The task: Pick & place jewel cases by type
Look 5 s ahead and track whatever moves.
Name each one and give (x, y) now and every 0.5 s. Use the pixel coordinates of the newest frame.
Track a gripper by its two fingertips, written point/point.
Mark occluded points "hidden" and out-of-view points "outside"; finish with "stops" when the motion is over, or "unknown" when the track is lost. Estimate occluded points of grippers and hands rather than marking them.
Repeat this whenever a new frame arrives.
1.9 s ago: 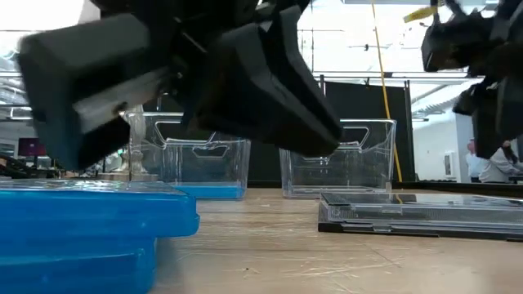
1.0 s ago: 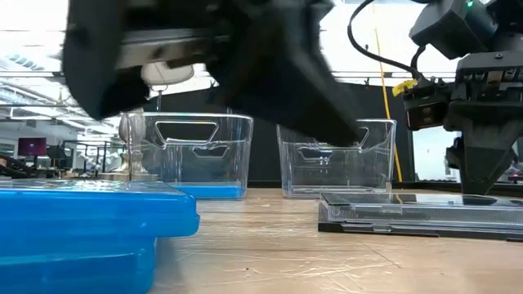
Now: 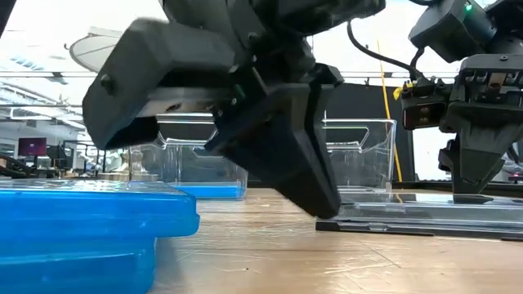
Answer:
clear jewel case: (427, 210) (438, 209) (449, 208) (459, 197) (462, 180) (448, 138) (410, 104) (360, 85) (340, 98) (339, 132) (339, 158)
slim black jewel case: (424, 224) (433, 223) (442, 222) (447, 221) stops
left gripper: (328, 215)/(337, 205) (346, 218)/(354, 209) (363, 222)/(370, 212) (376, 219)/(383, 209) (382, 217)/(390, 208) (340, 184)/(350, 175) (246, 162)/(262, 153) (137, 163)/(160, 156) (99, 167)/(123, 160) (108, 173)/(129, 166) (113, 177)/(132, 170)
right gripper: (463, 194)/(472, 191) (470, 192)/(478, 197) (477, 190)/(483, 203) (485, 176)/(491, 201) (500, 159)/(504, 184) (488, 122)/(491, 143) (436, 87)/(440, 100) (373, 62)/(377, 62) (343, 71)/(346, 66) (335, 102)/(338, 98) (329, 134)/(332, 129)

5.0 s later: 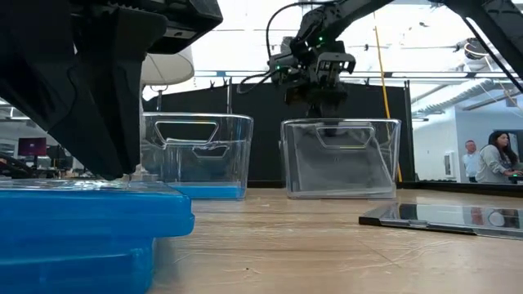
clear jewel case: (339, 158) (333, 167) (337, 189) stops
right gripper: (329, 134)/(332, 129) (328, 147)/(320, 144) (332, 119)/(326, 116) outside outside outside outside outside outside outside outside

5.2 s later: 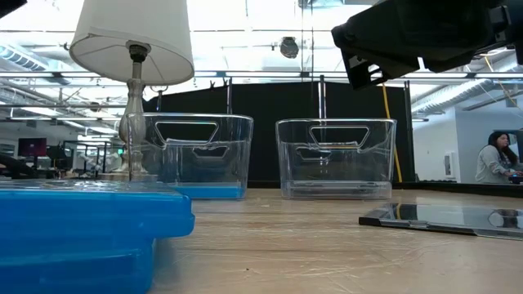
blue Blu-ray case: (94, 210) (94, 210) (94, 210) (95, 210) (110, 212) (110, 212) (118, 211) (133, 211) (146, 211) stops
blue Blu-ray case: (75, 261) (75, 261) (75, 261) (77, 262) (92, 264) stops
right gripper: outside outside outside outside outside outside outside outside (333, 129)/(345, 122) (352, 96)/(348, 118) (371, 62)/(351, 114)

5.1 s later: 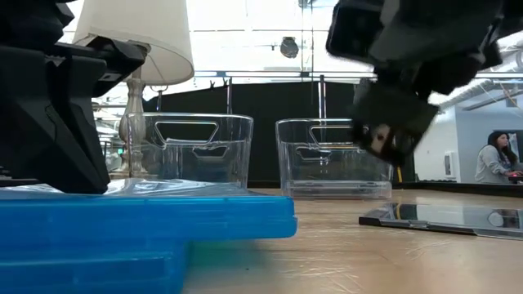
slim black jewel case: (448, 220) (446, 220) (445, 220) (441, 219) (437, 219) (433, 219) (433, 219) (429, 225) (418, 227) (434, 216) (456, 207)
blue Blu-ray case: (146, 211) (146, 211) (146, 211) (146, 211) (146, 211) (146, 211) (146, 211) (126, 216) (113, 220) stops
blue Blu-ray case: (92, 264) (92, 264) (92, 264) (92, 264) (92, 264) (92, 264) (92, 264) (75, 266) (64, 268) stops
right gripper: (374, 56)/(351, 113) (278, 72)/(290, 171) (257, 154)/(290, 224) (265, 165)/(293, 225) (273, 176)/(295, 226) (282, 187)/(297, 227) (289, 184)/(303, 235) (229, 180)/(256, 253) (280, 184)/(297, 246) (392, 195)/(392, 223) (373, 158)/(375, 169)

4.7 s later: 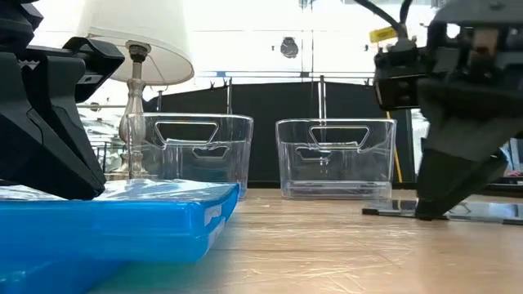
slim black jewel case: (448, 210) (462, 206) stops
blue Blu-ray case: (113, 220) (113, 220) (113, 220) (110, 219) (103, 221) (95, 226) (95, 227) (95, 227) (96, 227) (96, 226) (113, 228)
blue Blu-ray case: (64, 268) (64, 268) (64, 268) (62, 269) (55, 272) (46, 277) stops
left gripper: (88, 197)/(101, 187) (88, 197)/(101, 187) (88, 197)/(101, 187) (87, 196)/(100, 186) (69, 192)/(83, 182) outside outside outside outside outside outside
right gripper: (425, 198)/(422, 216) (339, 131)/(343, 137) (248, 159)/(269, 204) (199, 166)/(227, 234) (201, 169)/(225, 229) (207, 192)/(227, 233) (268, 210)/(274, 231) (319, 219)/(313, 229) (324, 210)/(314, 230) (329, 202)/(315, 231) (309, 153)/(297, 203)

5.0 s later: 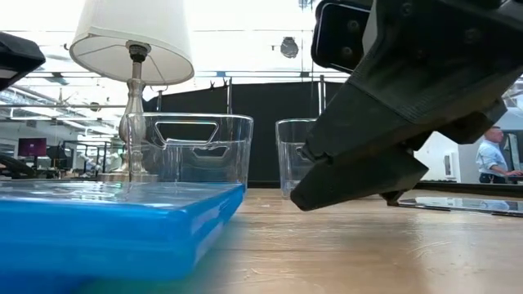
right gripper: (309, 153)/(297, 203) (307, 153)/(297, 203) (308, 161)/(299, 206) (297, 180)/(296, 217) (257, 170)/(262, 204) (243, 146)/(252, 188) (244, 157)/(253, 196) (248, 176)/(258, 208) (245, 172)/(254, 205) (230, 171)/(241, 203) (203, 171)/(218, 201)

